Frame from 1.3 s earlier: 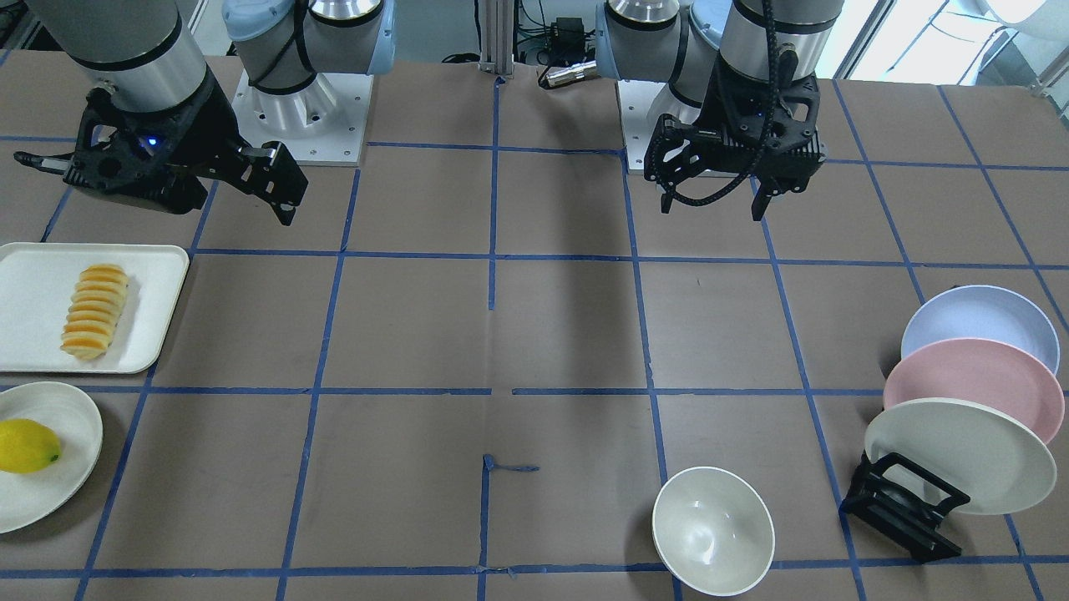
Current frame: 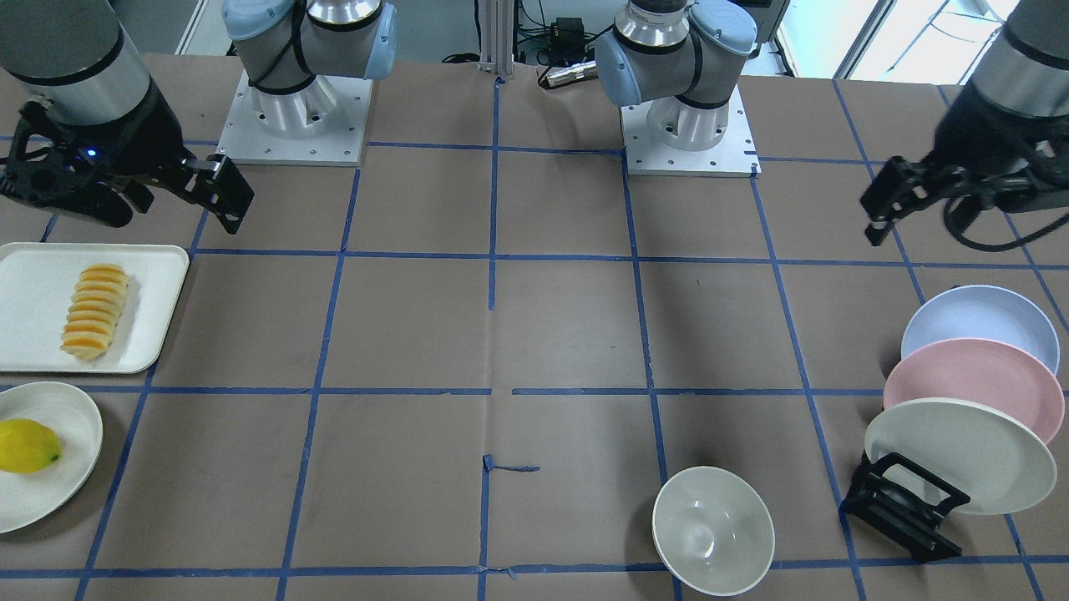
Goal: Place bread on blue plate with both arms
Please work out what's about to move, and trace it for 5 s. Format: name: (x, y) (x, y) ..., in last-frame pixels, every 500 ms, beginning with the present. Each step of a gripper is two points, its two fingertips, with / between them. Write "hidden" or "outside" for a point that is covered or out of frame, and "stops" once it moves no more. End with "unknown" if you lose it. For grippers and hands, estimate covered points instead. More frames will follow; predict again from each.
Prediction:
ridged bread loaf: (95, 311) (95, 311) (95, 311) (95, 311) (95, 311) (96, 311) (95, 310) (75, 302) (66, 297) (61, 295) (99, 294)
blue plate: (980, 336) (980, 336) (983, 334) (986, 333) (988, 331) (996, 315) (998, 290) (936, 201) (813, 206) (661, 256) (562, 306)
robot's left gripper: (951, 228)/(875, 240) outside/(1036, 233) outside/(1053, 280) (1048, 274)/(1025, 308) (1039, 289)/(1026, 308) (1041, 295)/(1041, 295) (1055, 253)/(1055, 253) (1008, 158)/(1008, 158) (881, 171)/(881, 171) (722, 245)/(722, 245) (597, 301)/(597, 301)
robot's right gripper: (233, 227)/(152, 208) (139, 238)/(59, 221) (94, 264)/(18, 254) (87, 291)/(16, 285) (108, 308)/(46, 300) (121, 323)/(62, 315) (119, 324)/(76, 318) (84, 315)/(75, 313) (54, 310)/(43, 308) (53, 307)/(44, 305) (111, 304)/(101, 304)

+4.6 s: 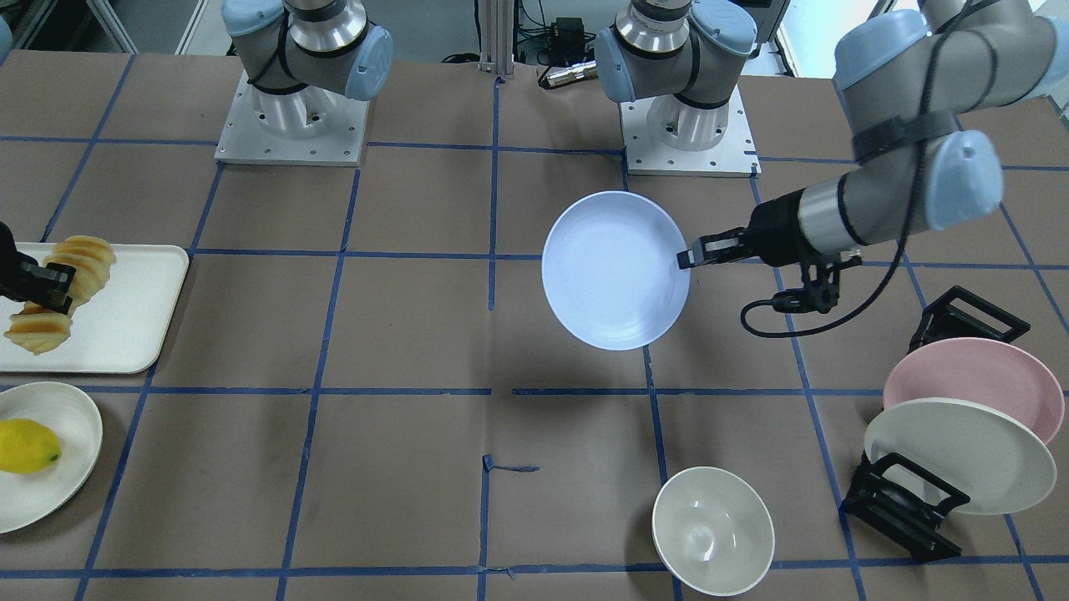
ridged bread loaf: (60, 294) (115, 294) (180, 301) (280, 321) (380, 340) (462, 357) (476, 366) stops
blue plate: (616, 270) (539, 321) (488, 362) stops
robot's left gripper: (680, 262)/(680, 262) (571, 311)/(571, 311) (549, 342)/(549, 342) (545, 351)/(545, 351) (580, 355)/(536, 364) (627, 330)/(569, 346) (673, 246)/(605, 262) (718, 190)/(642, 198) (748, 205)/(667, 207) (746, 218)/(665, 217) (736, 224)/(657, 222)
robot's right gripper: (68, 307)/(58, 306) (128, 304)/(118, 303) (184, 314)/(174, 313) (298, 333)/(289, 332) (409, 350)/(401, 349) (466, 361)/(459, 361) (486, 362)/(478, 362) (509, 363)/(456, 360) (473, 348)/(407, 345) (345, 283)/(267, 282) (320, 240)/(239, 237)

